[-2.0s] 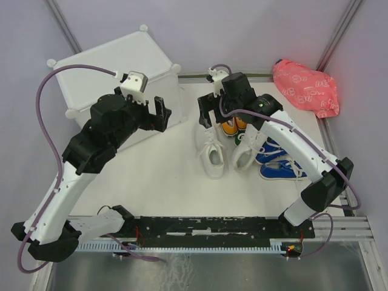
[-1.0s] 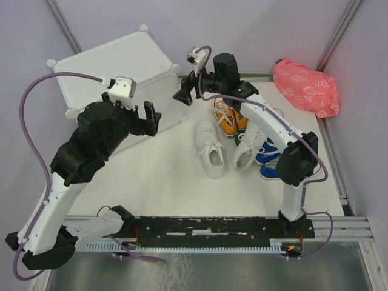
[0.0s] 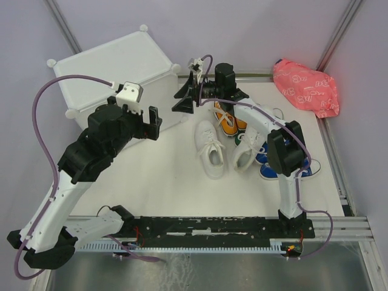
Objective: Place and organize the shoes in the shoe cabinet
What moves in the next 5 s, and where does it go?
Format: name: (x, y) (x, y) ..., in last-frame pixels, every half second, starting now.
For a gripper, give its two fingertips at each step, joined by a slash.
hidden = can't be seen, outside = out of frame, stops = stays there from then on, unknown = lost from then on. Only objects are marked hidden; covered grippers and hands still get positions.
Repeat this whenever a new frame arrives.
translucent white cabinet door: (135, 115) (135, 115) (135, 115) (135, 115) (135, 115) (134, 115) (133, 116) (137, 123) (139, 147) (123, 172) (121, 175)
robot's left gripper: (136, 112)/(161, 119) (135, 113)/(161, 119) (137, 114)/(162, 121) (137, 116)/(162, 122) (136, 116)/(161, 123) (135, 117)/(160, 124) (134, 118)/(160, 125) (135, 119)/(160, 126) (135, 114)/(161, 120) (143, 113)/(167, 120) (118, 147)/(143, 148)
robot's right gripper: (172, 109)/(174, 97) (180, 111)/(181, 99) (173, 94)/(175, 83) (174, 92)/(178, 81) (173, 85)/(179, 73) (170, 88)/(175, 76) (172, 90)/(174, 79) (180, 107)/(174, 99) (186, 153)/(177, 144) (174, 210)/(168, 193) (201, 160)/(218, 148)

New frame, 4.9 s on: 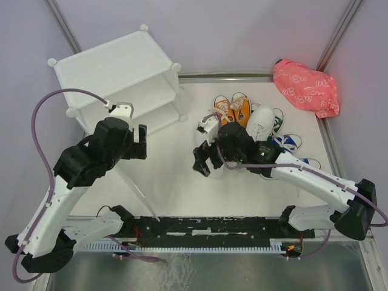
translucent white cabinet door: (122, 174) (114, 179) stops
white sneaker: (210, 150) (210, 150) (209, 150) (174, 167) stops
white sneaker: (253, 138) (253, 138) (253, 138) (253, 138) (253, 138) (253, 138) (252, 136) (199, 145) (192, 154) stops
robot's left gripper: (121, 142)/(146, 144) (115, 157)/(140, 157) (116, 151)/(141, 151) (117, 148)/(141, 149) stops
robot's right gripper: (193, 167)/(207, 152) (210, 157)/(227, 150) (213, 156)/(218, 155) (184, 168)/(189, 165) (206, 163)/(220, 158) (225, 160)/(240, 160) (232, 158)/(236, 158) (209, 172)/(210, 171) (196, 171)/(206, 157) (189, 177)/(202, 161) (185, 173)/(200, 160)

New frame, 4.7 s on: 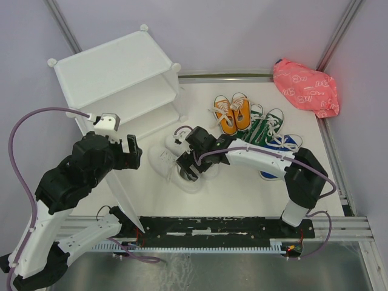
white sneaker: (175, 169) (174, 169) (164, 170) (143, 161) (133, 151) (130, 149) (129, 149) (128, 149) (125, 146) (121, 143) (115, 137)
white sneaker: (192, 155) (190, 156) (177, 157) (154, 147) (145, 140) stops
robot's left gripper: (117, 147)/(142, 149) (117, 147)/(142, 149) (117, 147)/(142, 149) (113, 150)/(139, 152) (112, 150)/(137, 152) (111, 151)/(137, 153) (111, 151)/(137, 153) (109, 147)/(135, 148) (106, 144)/(132, 143) stops
robot's right gripper: (188, 178)/(202, 163) (185, 174)/(197, 164) (180, 172)/(182, 169) (156, 159)/(159, 157) (149, 152)/(152, 149) (133, 151)/(146, 143) (125, 144)/(142, 132) (151, 168)/(166, 153) (134, 175)/(147, 162) (134, 167)/(140, 161) (127, 160)/(134, 153)

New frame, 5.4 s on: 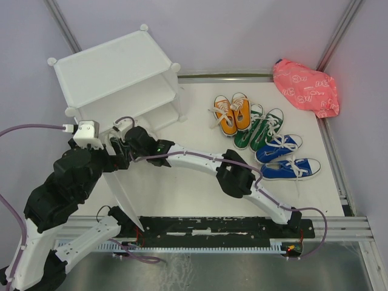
robot's right gripper: (117, 155)/(125, 149) (116, 153)/(124, 147) (114, 144)/(122, 139) (112, 140)/(120, 135) (108, 139)/(120, 131) (112, 145)/(125, 135) (116, 144)/(117, 143) (119, 148)/(120, 147) (115, 146)/(117, 145) (123, 154)/(130, 149) (132, 161)/(147, 145)

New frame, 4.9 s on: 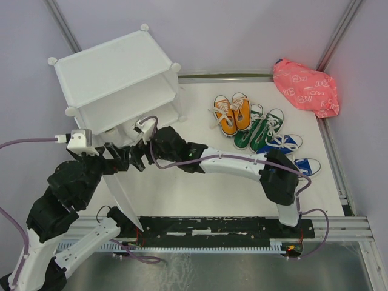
white sneaker: (144, 139) (144, 139) (144, 139) (145, 140) (138, 134) (128, 125) (125, 122) (123, 120) (122, 118) (121, 116) (120, 115)
robot's right gripper: (129, 160)/(143, 144) (157, 171)/(172, 156) (156, 160)/(171, 147) (161, 155)/(164, 152) (146, 142)/(153, 137) (136, 143)/(143, 138) (130, 138)/(138, 133) (132, 136)/(140, 131) (140, 126)/(145, 123) (130, 133)/(131, 132) (127, 135)/(129, 133)

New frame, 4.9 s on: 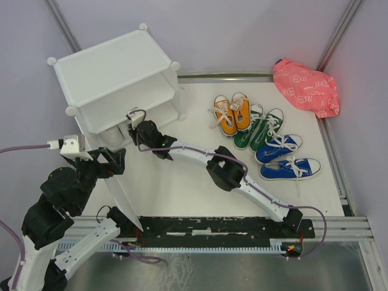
orange sneaker: (226, 116) (226, 116) (226, 116) (226, 116) (226, 116) (226, 116) (225, 116) (219, 127) (203, 151) (180, 157) (162, 148)
orange sneaker: (241, 112) (241, 112) (241, 112) (241, 112) (241, 112) (241, 112) (240, 113) (235, 122) (219, 144) (195, 149) (177, 141)
robot's right gripper: (127, 135)/(129, 133) (128, 152)/(140, 143) (188, 126)/(209, 122) (221, 128)/(241, 123) (228, 116)/(243, 113) (225, 120)/(237, 117) (232, 121)/(234, 121) (231, 127)/(231, 127) (213, 150)/(213, 150) (192, 155)/(192, 155) (173, 146)/(173, 146)

